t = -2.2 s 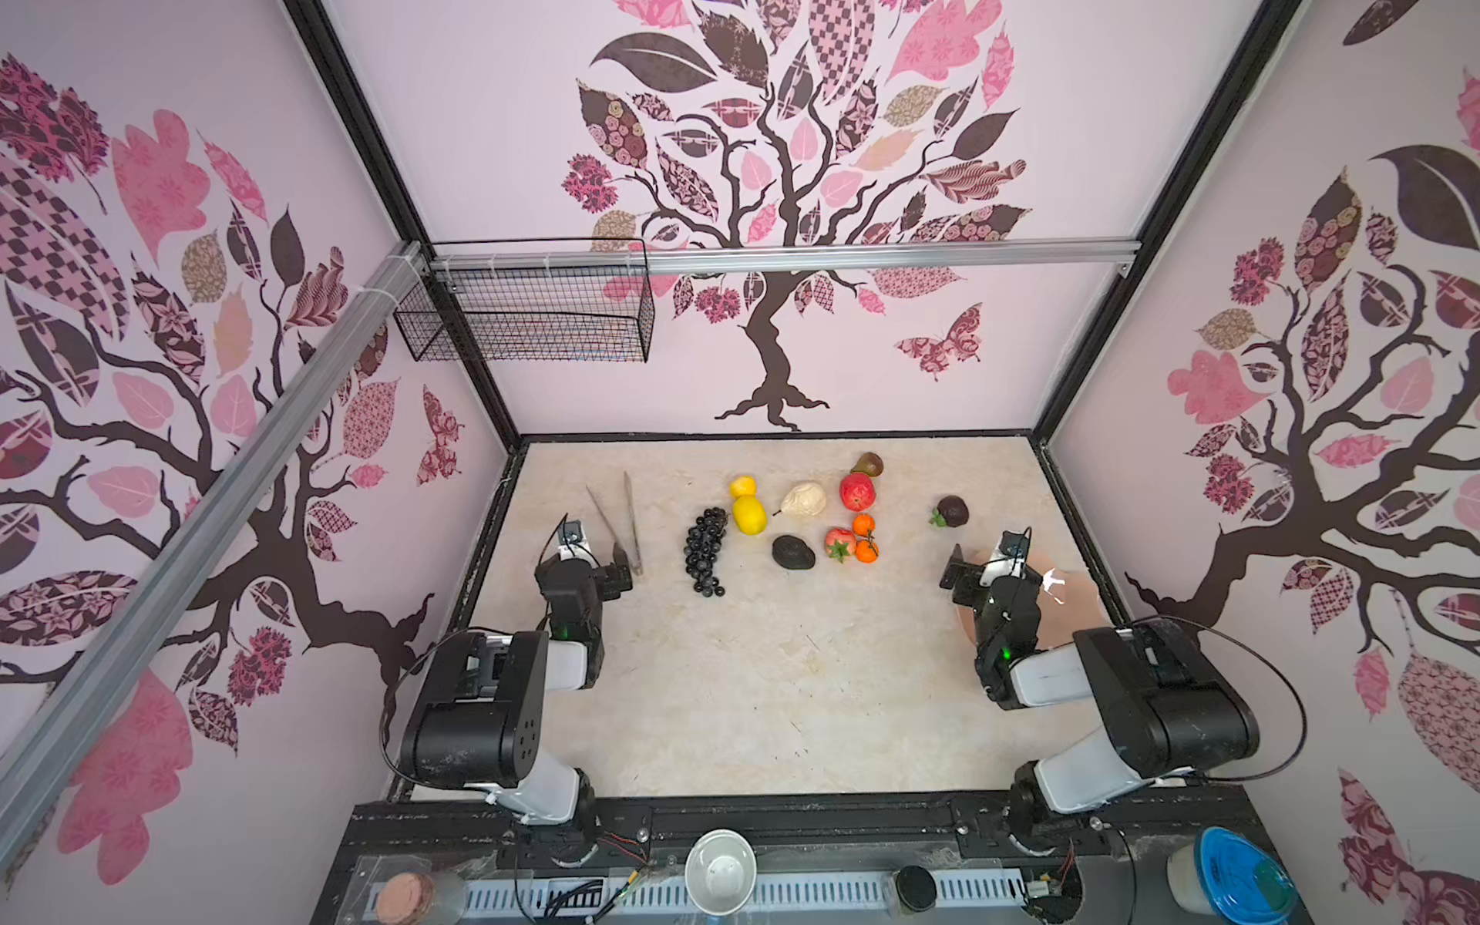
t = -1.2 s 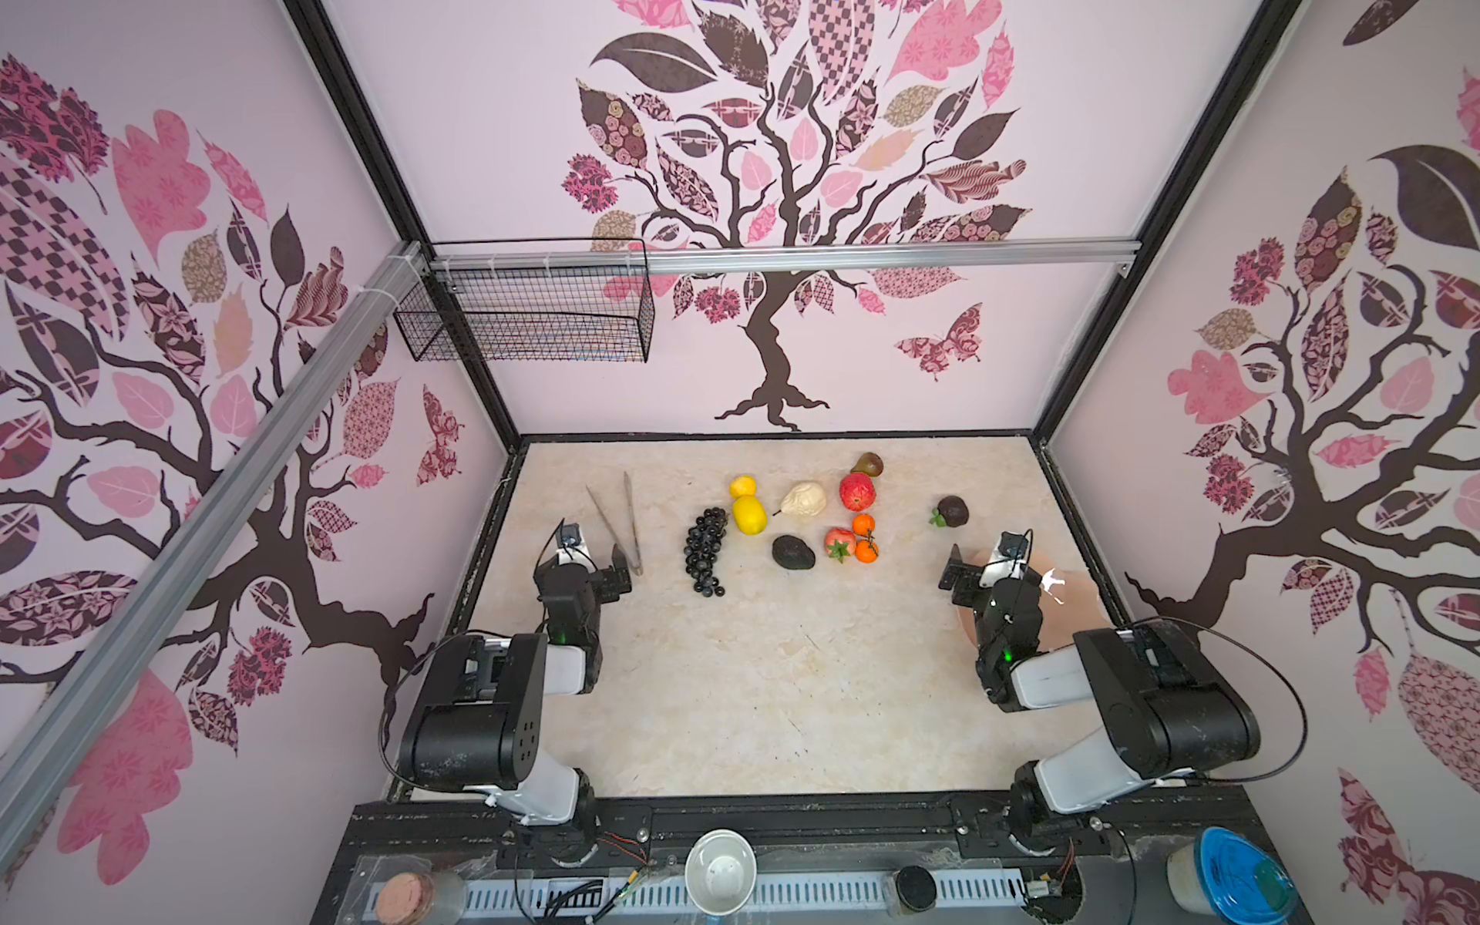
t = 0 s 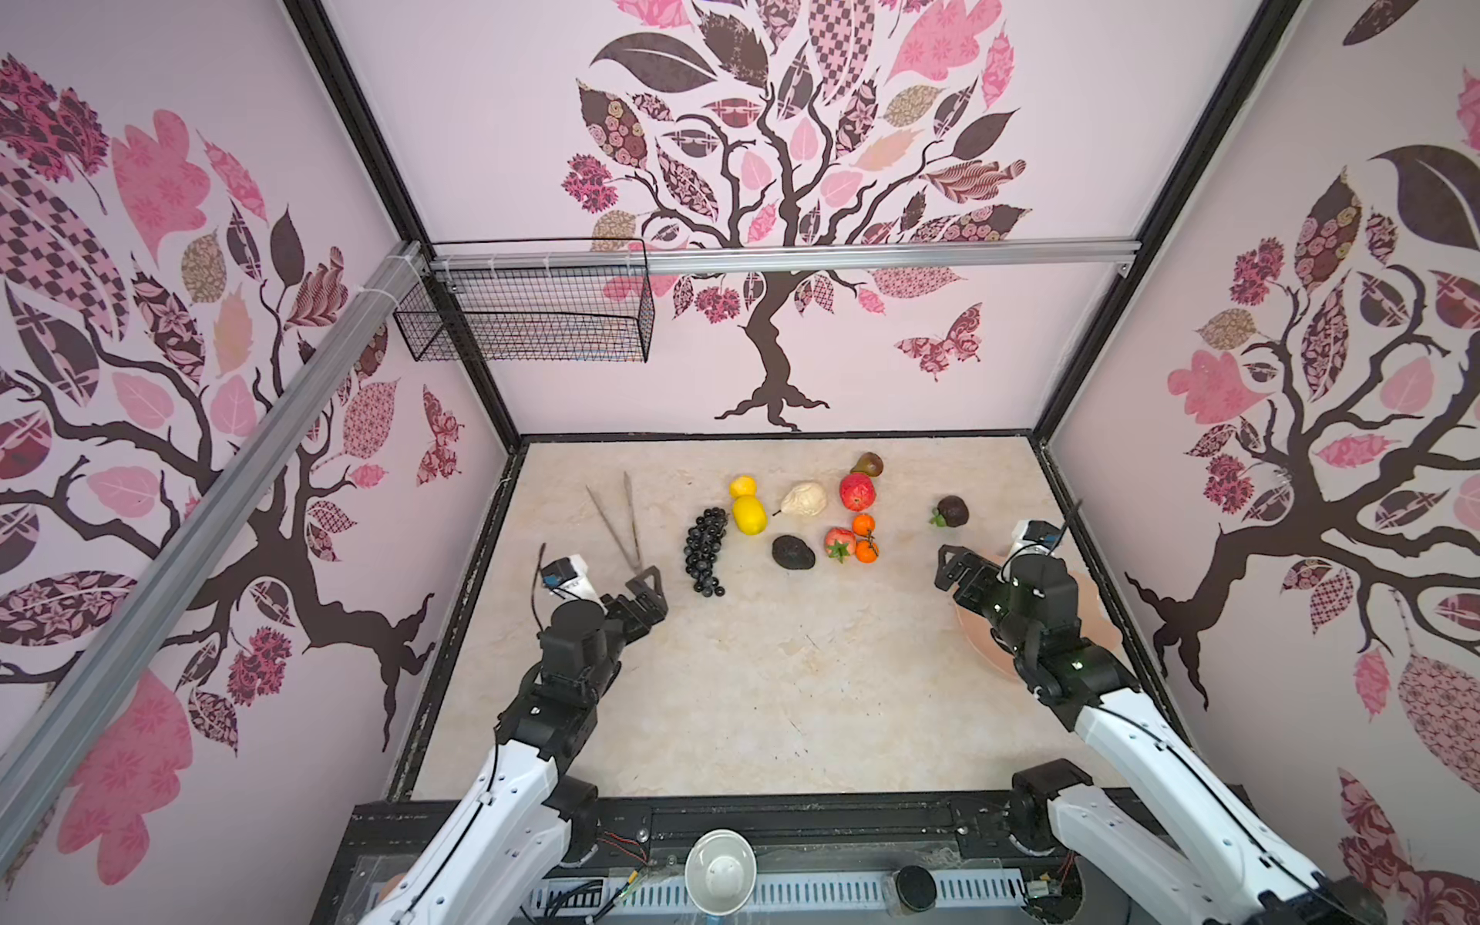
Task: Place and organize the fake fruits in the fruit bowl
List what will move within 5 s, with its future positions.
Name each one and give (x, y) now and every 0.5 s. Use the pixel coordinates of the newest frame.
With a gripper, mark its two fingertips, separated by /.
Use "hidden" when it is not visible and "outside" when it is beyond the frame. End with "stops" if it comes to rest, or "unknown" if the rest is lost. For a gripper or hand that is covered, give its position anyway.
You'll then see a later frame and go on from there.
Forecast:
pink scalloped fruit bowl: (1041, 617) (1041, 617) (1041, 617) (1041, 617) (1041, 617) (1036, 617) (1016, 613) (946, 626) (851, 652) stops
robot's left gripper: (611, 596)/(656, 571) (657, 596)/(709, 591) (650, 593)/(703, 586) (649, 596)/(702, 588) (654, 600)/(706, 591) (655, 599)/(706, 590) (656, 600)/(707, 591) (647, 601)/(700, 591) (608, 597)/(661, 577) (612, 603)/(664, 583) (644, 616)/(694, 603)
robot's right gripper: (943, 548)/(992, 573) (934, 593)/(988, 612) (945, 620)/(984, 632) (947, 630)/(973, 638) (951, 627)/(978, 635) (953, 609)/(972, 614) (958, 604)/(965, 605) (863, 627)/(869, 626) (793, 678)/(800, 674) (764, 685)/(805, 663) (878, 578)/(929, 587)

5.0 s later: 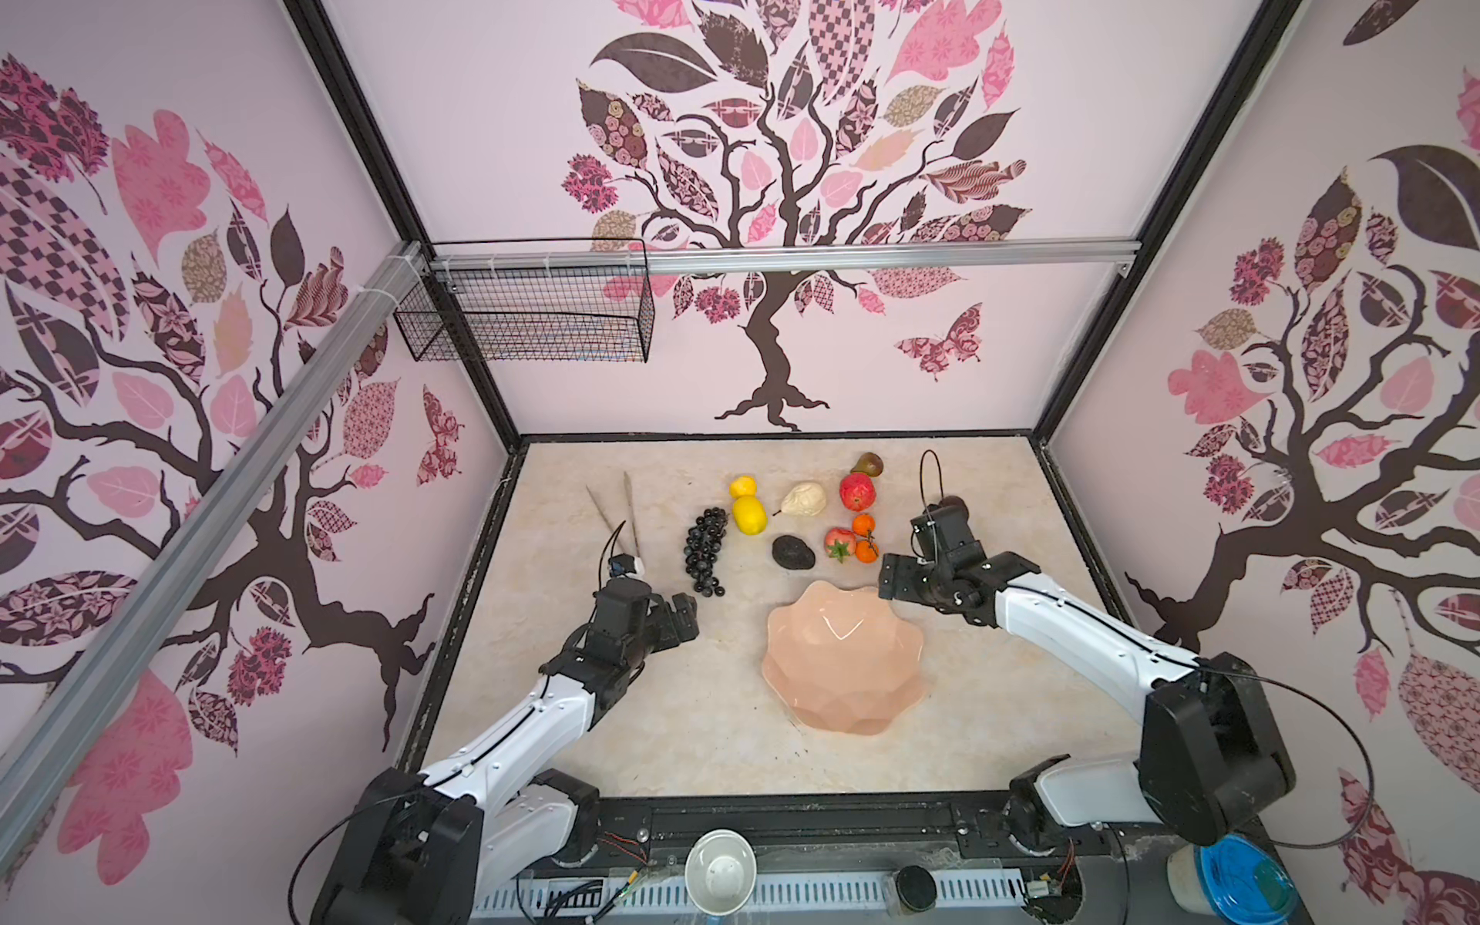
pink scalloped fruit bowl: (844, 657) (844, 657) (822, 677) stops
red apple: (858, 490) (858, 490) (858, 490) (858, 490) (858, 490) (858, 490) (857, 490) (853, 490) (853, 490) hidden (813, 584)
robot's left gripper: (644, 616)/(694, 603) (666, 615)/(714, 606) (661, 614)/(710, 604) (658, 613)/(708, 603) (657, 614)/(707, 603) (660, 612)/(709, 601) (660, 612)/(710, 602) (660, 612)/(710, 602) (661, 615)/(710, 604) (680, 614)/(724, 598) (733, 599)/(769, 579)
robot's right gripper: (878, 578)/(929, 587) (845, 595)/(892, 600) (821, 633)/(868, 636) (836, 587)/(890, 587) (859, 498)/(911, 506) (836, 480)/(884, 482) (838, 492)/(880, 493) (840, 487)/(876, 488) (841, 494)/(877, 494) (826, 513)/(866, 509) (792, 606)/(825, 591)

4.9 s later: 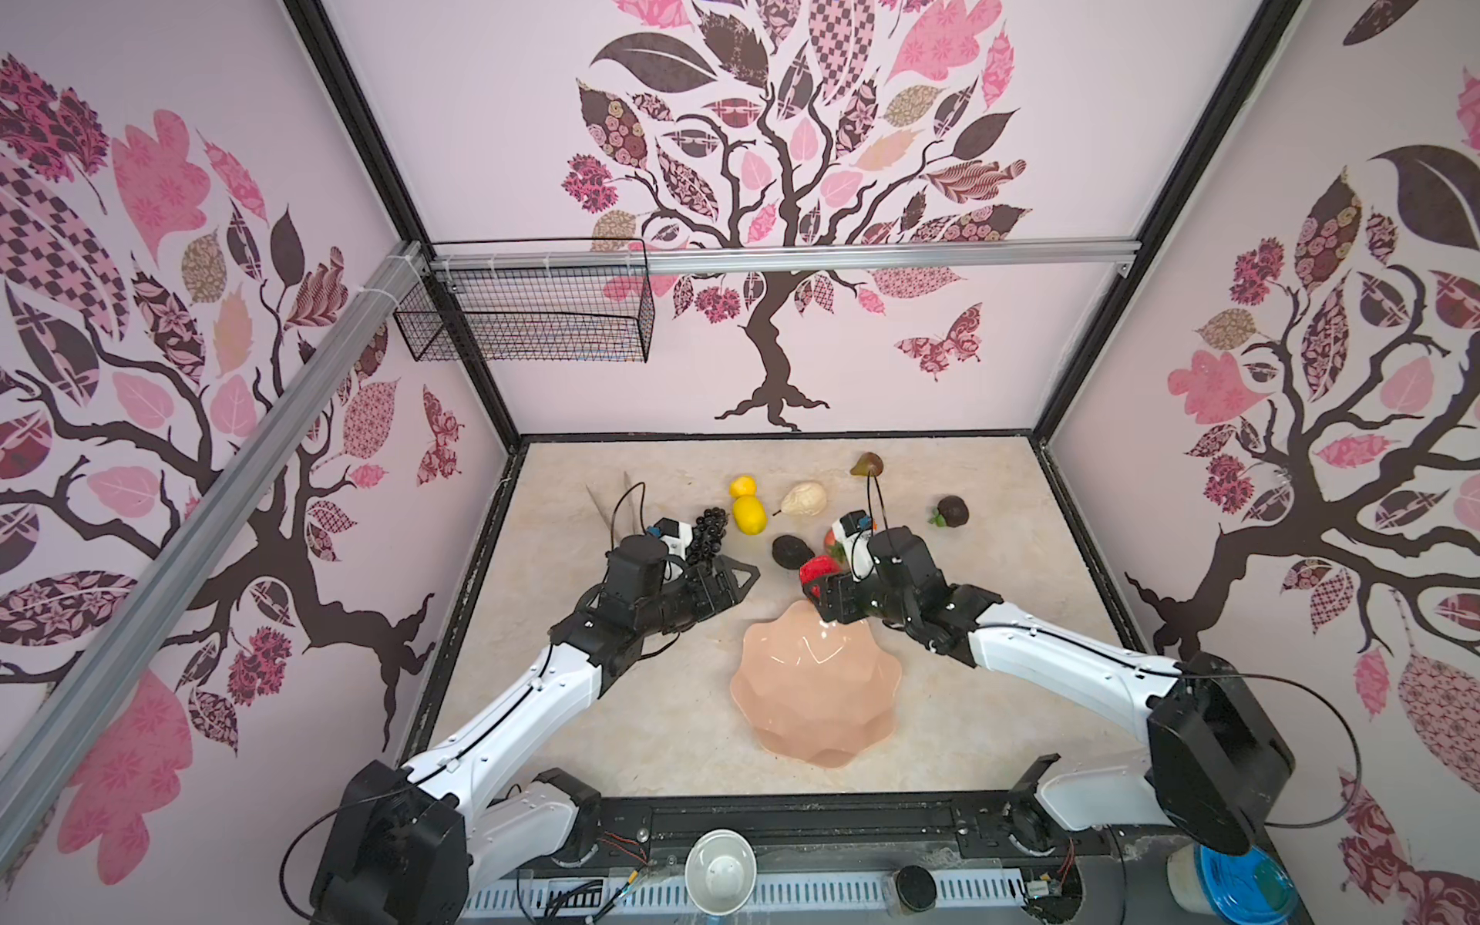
red apple: (819, 576) (796, 611) (790, 612) (784, 610) (789, 623) (810, 641) hidden hidden hidden hidden (802, 671)
robot's left gripper: (721, 595)/(758, 575) (748, 611)/(784, 590) (776, 623)/(804, 608) (776, 621)/(800, 611) (752, 625)/(783, 623) (794, 647)/(827, 663) (803, 646)/(834, 665) (802, 657)/(832, 678) (790, 657)/(829, 684) (788, 645)/(838, 677) (732, 596)/(791, 622)
robot's right gripper: (804, 588)/(838, 577) (781, 626)/(809, 604) (767, 629)/(794, 601) (765, 631)/(800, 598) (828, 620)/(878, 597) (897, 601)/(953, 611) (894, 600)/(947, 613) (894, 598)/(945, 612) (893, 596)/(946, 610) (899, 577)/(950, 594) (921, 540)/(970, 568)

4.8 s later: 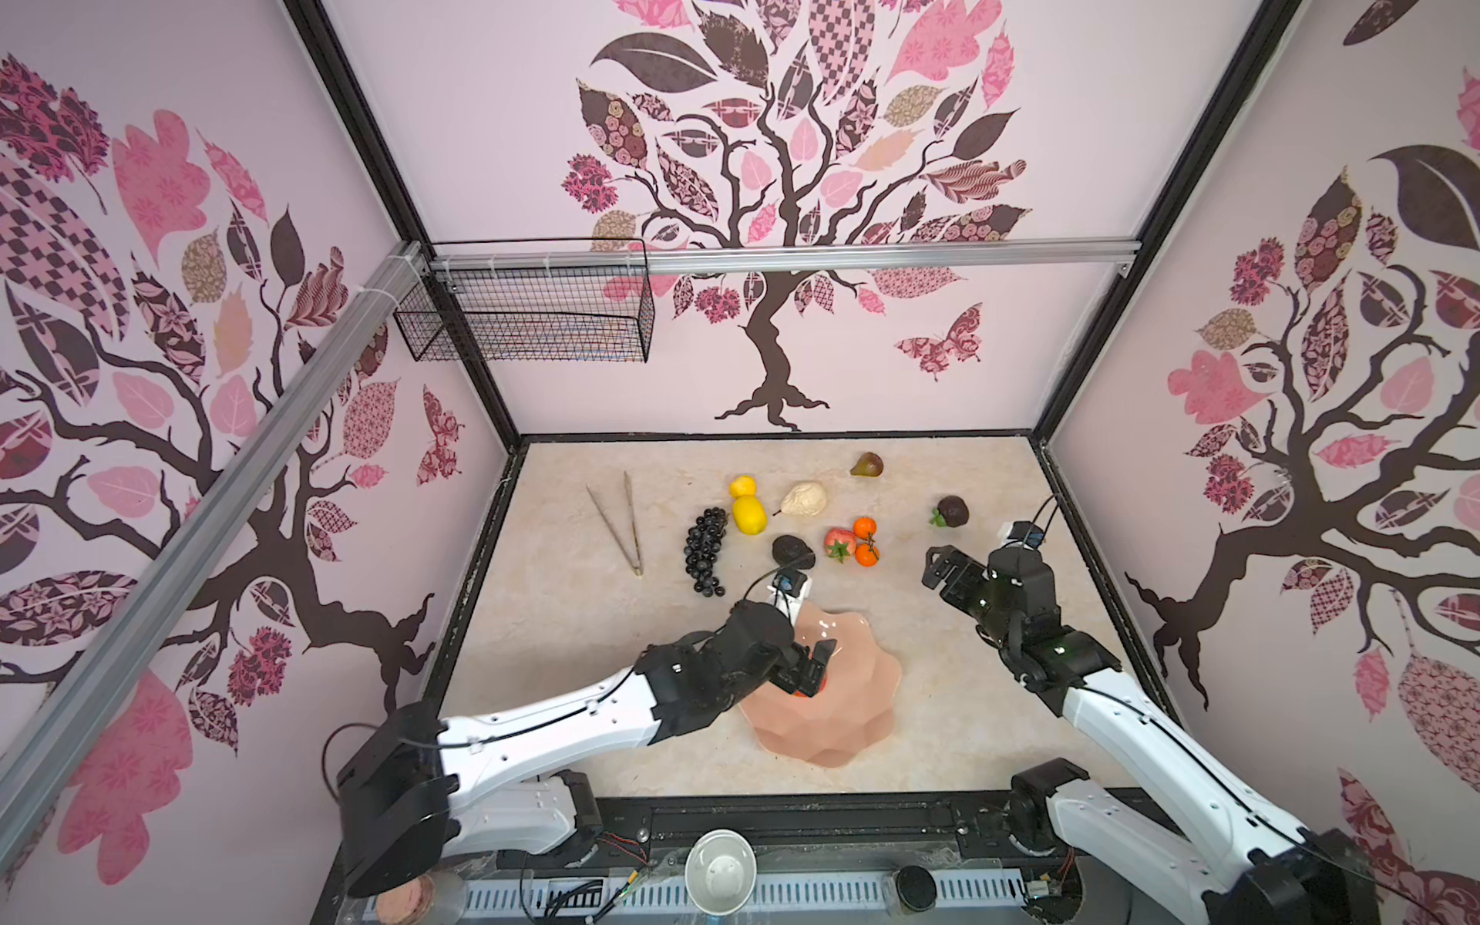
dark mangosteen with green leaves: (950, 511) (950, 511) (950, 511) (950, 511) (950, 511) (949, 511) (945, 514) (923, 526) (878, 557) (850, 584) (844, 587)
robot's left gripper: (779, 614)/(833, 646) (685, 600)/(747, 619) (673, 595)/(736, 609) (677, 597)/(739, 612) (678, 598)/(740, 613) (680, 600)/(741, 616) (685, 604)/(745, 622) (729, 613)/(783, 641) (786, 596)/(834, 632) (815, 594)/(842, 621) (818, 597)/(835, 613)
robot's right gripper: (928, 551)/(976, 579) (932, 520)/(979, 552) (937, 501)/(975, 539) (935, 490)/(969, 526) (939, 500)/(969, 531) (939, 503)/(963, 528) (938, 510)/(960, 533) (919, 510)/(936, 535) (856, 553)/(871, 577) (830, 575)/(844, 597) (826, 575)/(840, 597)

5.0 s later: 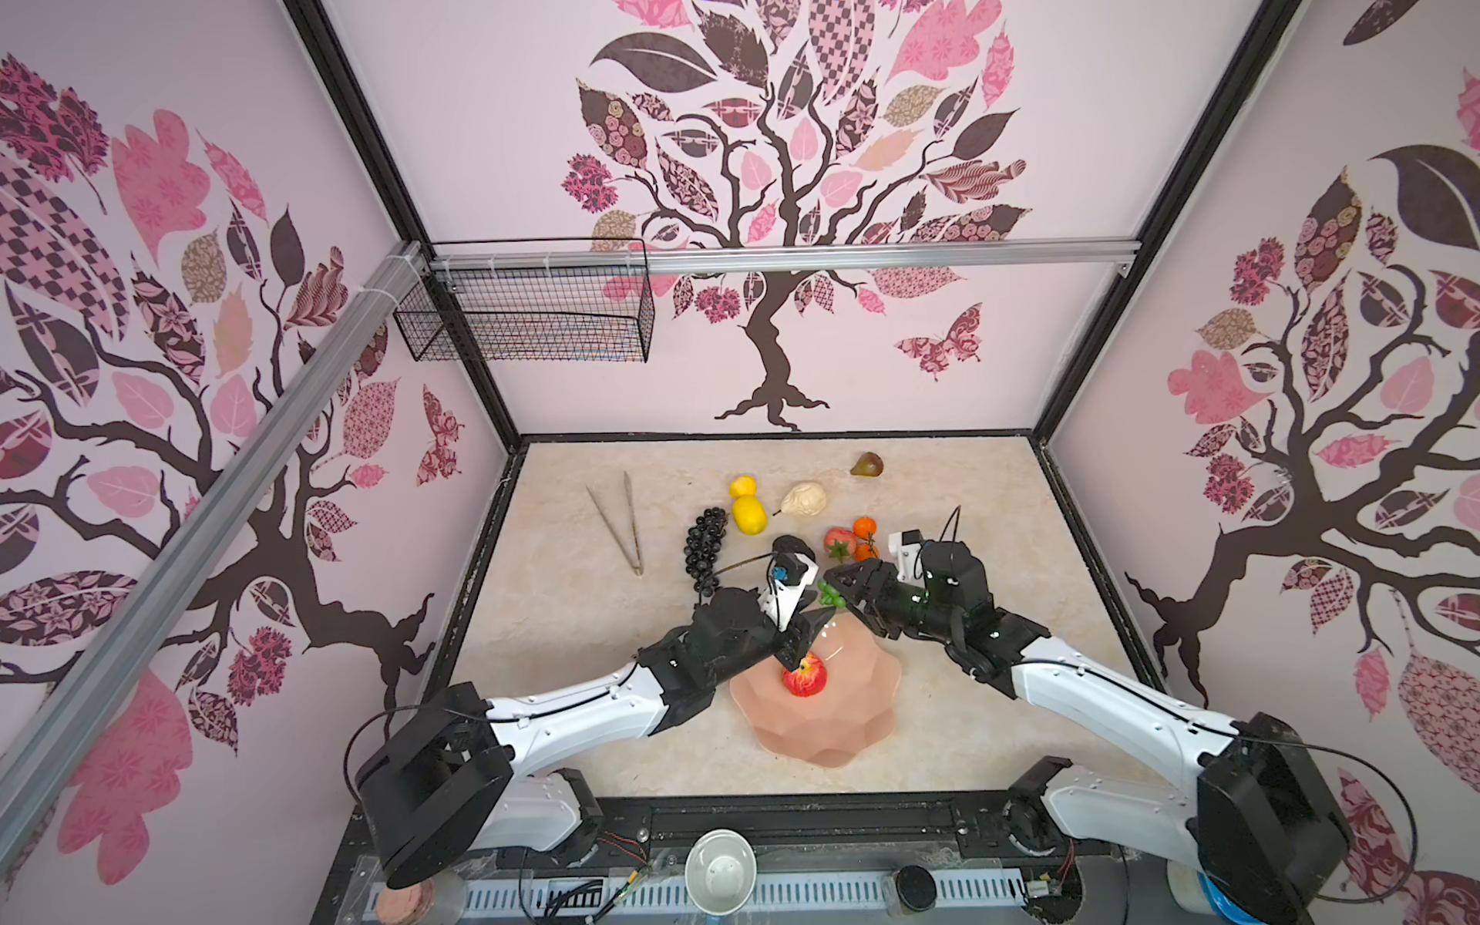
dark mangosteen with green leaves: (844, 587) (840, 589) (838, 593) (837, 613) (846, 652) (849, 673) (845, 680) stops
robot's left gripper: (818, 597)/(835, 612) (821, 601)/(829, 608) (823, 604)/(826, 607) (821, 619)/(826, 624) (834, 650)/(837, 654) (843, 667)/(845, 670) (838, 672)/(842, 676) (834, 673)/(841, 680) (838, 658)/(855, 676) (812, 626)/(834, 643) (709, 595)/(748, 606)
robot's right gripper: (825, 576)/(839, 597) (820, 580)/(835, 601) (820, 580)/(835, 602) (867, 560)/(902, 585) (948, 573)/(996, 598) (951, 586)/(999, 612) (949, 588)/(997, 613) (946, 590)/(995, 614) (940, 594)/(990, 617) (924, 571)/(980, 590) (872, 546)/(926, 559)

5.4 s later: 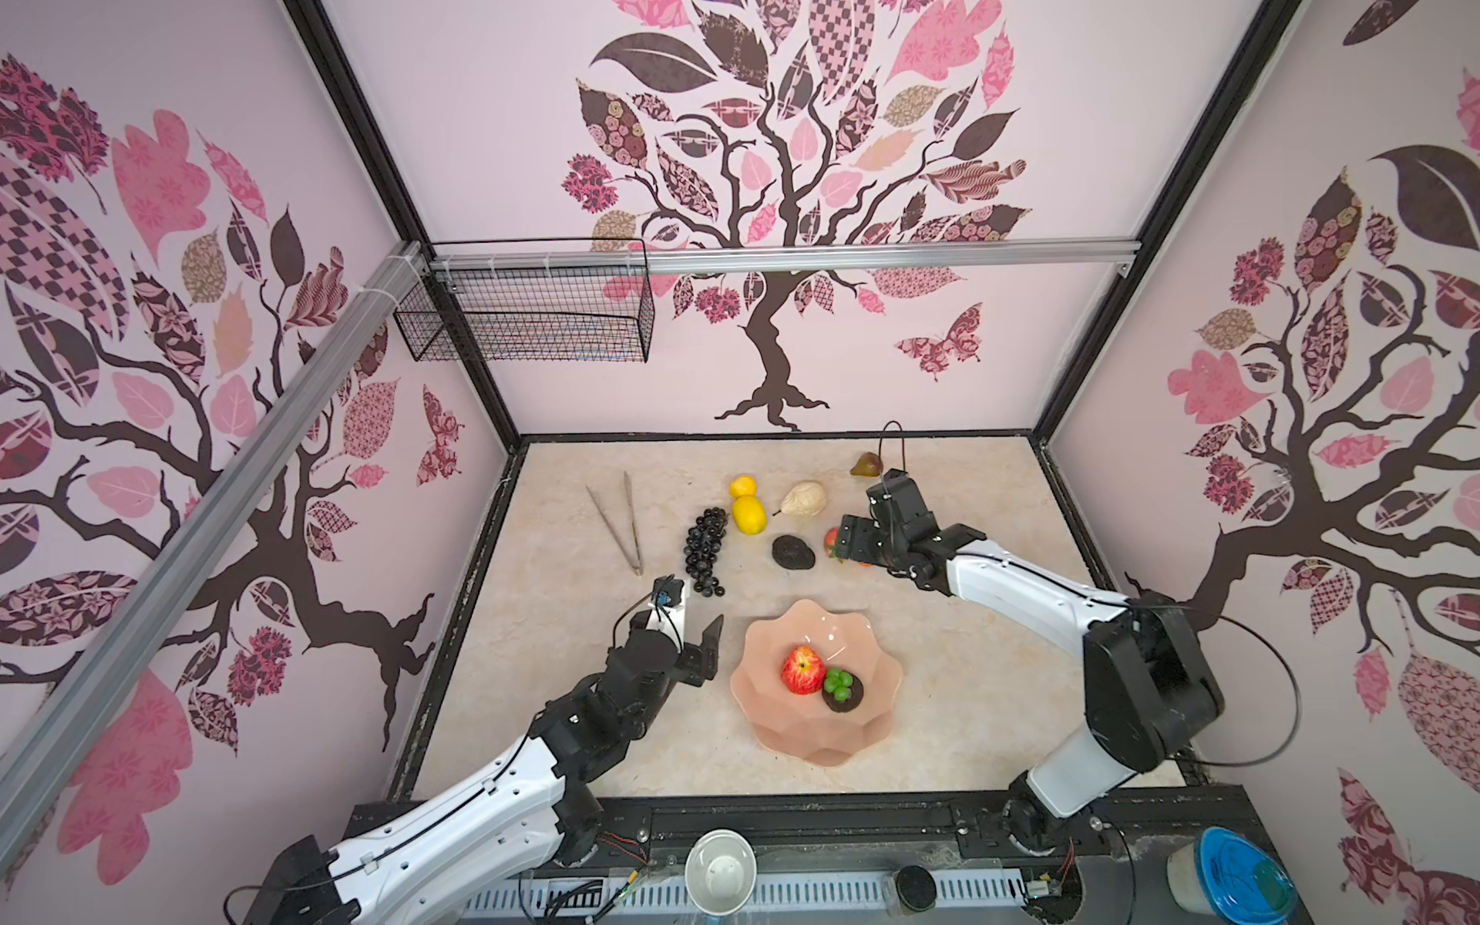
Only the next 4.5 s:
red strawberry: (839, 543) hidden hidden hidden hidden hidden (807, 571) (788, 589) (772, 604) (770, 601)
robot's left gripper: (677, 608)/(723, 620) (668, 600)/(719, 611) (669, 601)/(720, 614) (669, 601)/(720, 614) (669, 602)/(721, 614) (675, 604)/(730, 619) (705, 581)/(754, 581) (747, 606)/(782, 594) (761, 608)/(787, 596) (770, 603)/(785, 594)
robot's right gripper: (838, 534)/(885, 543) (822, 534)/(864, 539) (820, 536)/(858, 538) (815, 535)/(854, 536) (819, 538)/(852, 538) (828, 546)/(859, 545) (809, 558)/(839, 550) (768, 613)/(792, 593) (757, 618)/(779, 594) (757, 615)/(779, 591)

